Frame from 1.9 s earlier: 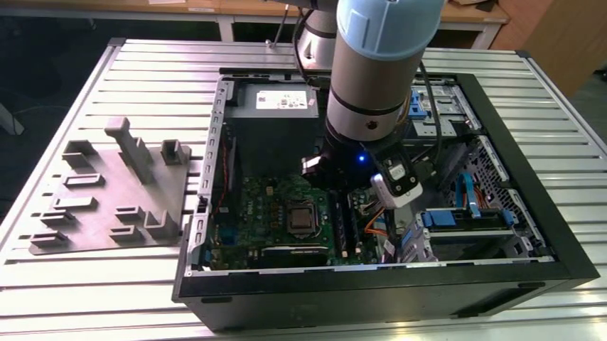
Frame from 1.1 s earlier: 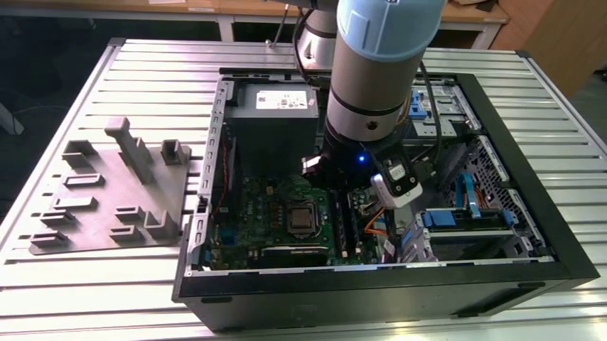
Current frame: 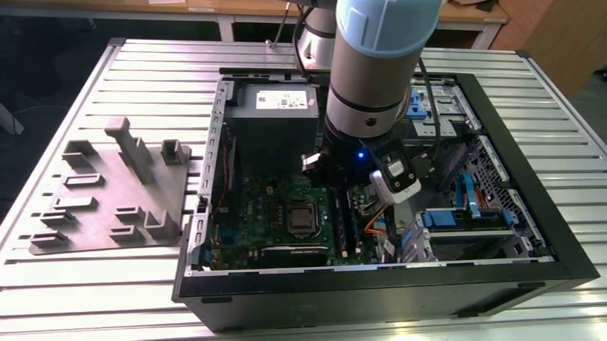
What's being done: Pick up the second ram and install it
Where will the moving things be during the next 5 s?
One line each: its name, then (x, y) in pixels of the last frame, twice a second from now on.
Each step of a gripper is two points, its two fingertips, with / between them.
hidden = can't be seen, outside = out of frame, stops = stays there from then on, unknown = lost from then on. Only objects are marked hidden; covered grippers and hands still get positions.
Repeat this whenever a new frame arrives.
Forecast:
gripper: (341, 197)/(341, 197) (341, 194)/(340, 194) (340, 189)/(340, 189) (339, 186)/(339, 186) (339, 183)/(339, 183) stops

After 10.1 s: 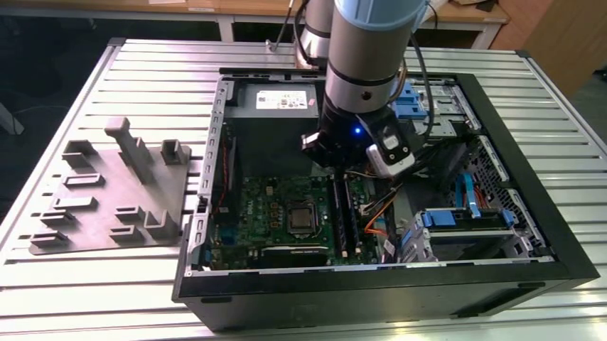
gripper: (340, 179)/(340, 179) (340, 183)/(340, 183) (341, 189)/(341, 189) (342, 196)/(342, 196) (344, 204)/(343, 204) (345, 212)/(345, 212) (345, 216)/(345, 216) (346, 220)/(346, 220) (346, 220)/(346, 220) (346, 223)/(346, 223) (345, 226)/(345, 226)

